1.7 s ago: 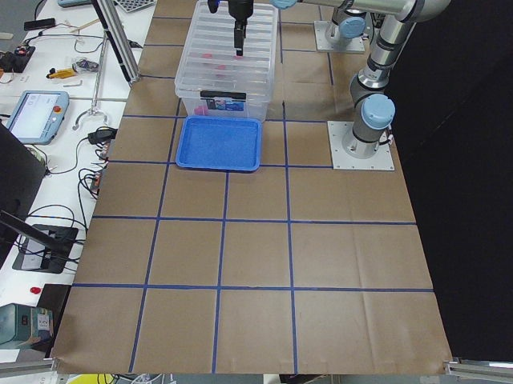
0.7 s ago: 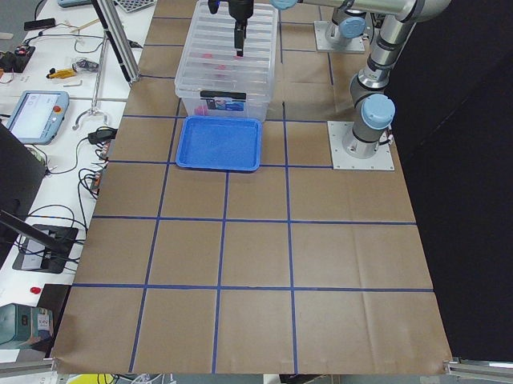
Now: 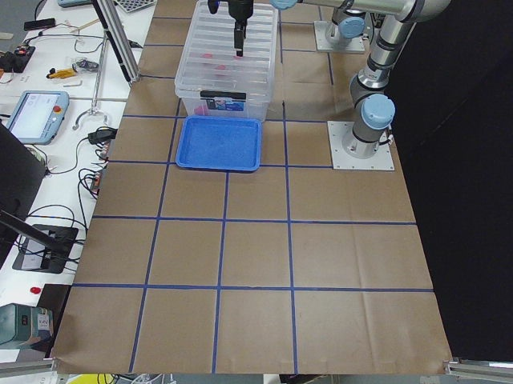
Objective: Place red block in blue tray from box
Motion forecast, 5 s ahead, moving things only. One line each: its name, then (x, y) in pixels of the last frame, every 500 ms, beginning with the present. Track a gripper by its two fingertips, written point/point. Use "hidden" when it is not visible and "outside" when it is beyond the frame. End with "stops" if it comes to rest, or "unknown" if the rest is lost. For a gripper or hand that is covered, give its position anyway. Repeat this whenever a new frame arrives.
translucent ribbed box lid: (230, 47) (230, 46) (230, 45) (230, 43) (230, 41) (231, 38) (231, 35) (232, 31) (234, 26) (235, 22) (237, 19)
robot's right gripper: outside outside (250, 1)/outside (251, 7)/outside (252, 8)/outside (251, 6)/outside (252, 2)/outside outside outside outside outside

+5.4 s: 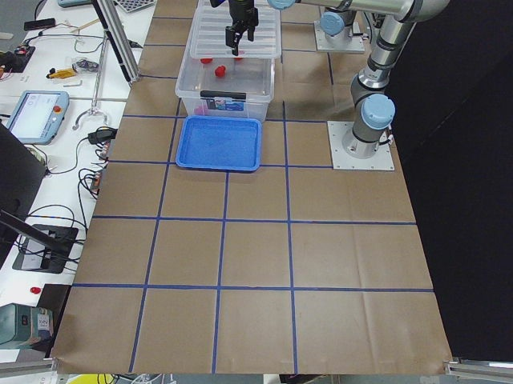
robot's left gripper: (236, 56)/(250, 42) (231, 57)/(251, 48) (226, 58)/(249, 55) (224, 70)/(246, 70) (224, 80)/(244, 81) (224, 91)/(243, 91) (228, 98)/(246, 97) (229, 102)/(245, 101) (231, 100)/(239, 100) (228, 88)/(236, 88) (228, 76)/(236, 76)

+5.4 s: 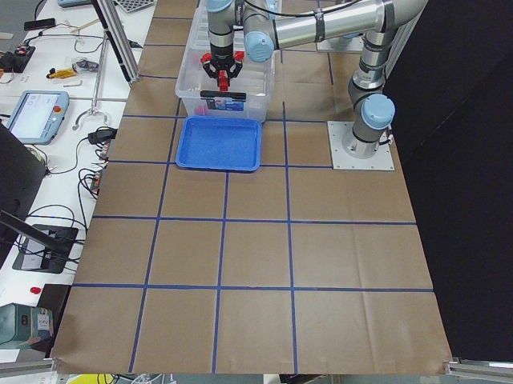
red block: (223, 82) (222, 105) (222, 122) (223, 130) (224, 137) (224, 140) (225, 142) stops
robot's left gripper: (221, 84)/(230, 83) (217, 107)/(226, 107) (219, 126)/(227, 126) (220, 133)/(228, 133) (221, 139)/(229, 138) (218, 142)/(230, 141) (215, 129)/(236, 127) (220, 103)/(241, 96) (227, 74)/(248, 64) (227, 58)/(240, 44) (239, 56)/(243, 40)

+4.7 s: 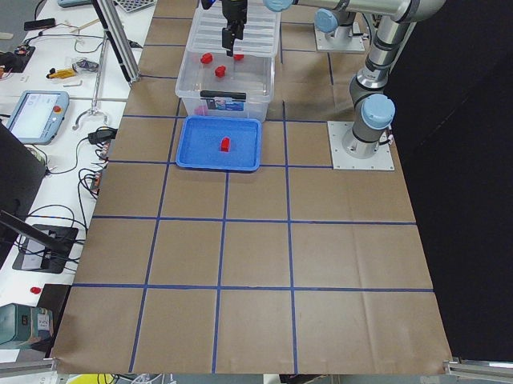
translucent ribbed box lid: (237, 14) (236, 17) (234, 21) (233, 26) (232, 30) (231, 33) (231, 36) (231, 36) (231, 36) (231, 38) (230, 41)
robot's left gripper: (230, 56)/(240, 41) (242, 57)/(244, 41) stops
robot's right gripper: outside outside outside outside outside outside outside outside (253, 3)/outside (254, 7)/(256, 2) (254, 10)/(256, 5)

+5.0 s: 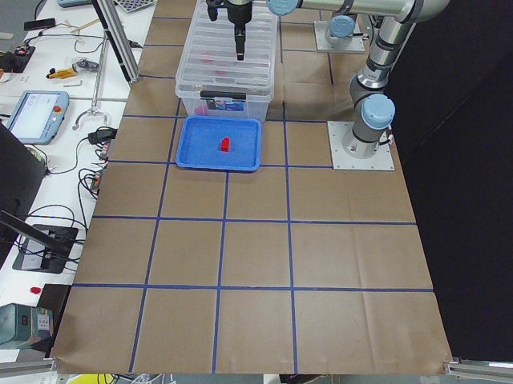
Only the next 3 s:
robot's right gripper: (254, 11)/(256, 5) (254, 13)/(257, 8) (252, 10)/(254, 4) outside outside outside outside

